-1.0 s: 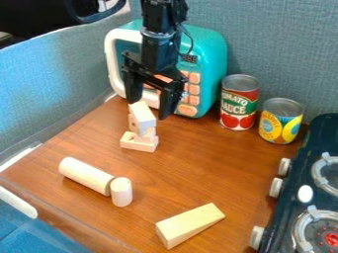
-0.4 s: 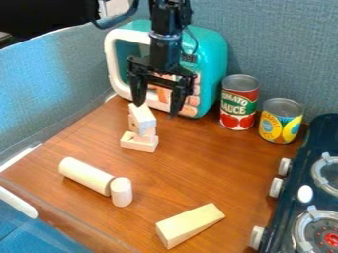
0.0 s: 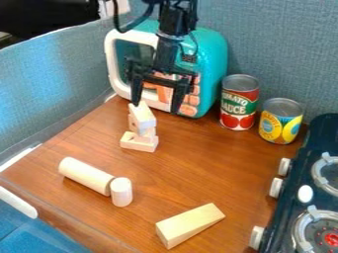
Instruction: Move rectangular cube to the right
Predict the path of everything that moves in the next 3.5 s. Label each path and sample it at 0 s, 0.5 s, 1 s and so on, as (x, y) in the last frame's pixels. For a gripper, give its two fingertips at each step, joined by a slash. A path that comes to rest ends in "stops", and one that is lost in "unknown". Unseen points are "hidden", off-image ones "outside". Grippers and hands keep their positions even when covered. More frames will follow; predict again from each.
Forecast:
rectangular wooden block: (142, 115) (143, 115) (142, 116) (151, 119) (160, 122) (161, 135) (163, 148) (164, 161)
black robot gripper: (135, 106)/(174, 114) (128, 118)/(163, 123) (128, 122)/(154, 126) (136, 125)/(161, 132) (143, 127)/(167, 137) (144, 139)/(169, 150) (145, 150)/(170, 162) (146, 161)/(172, 174)

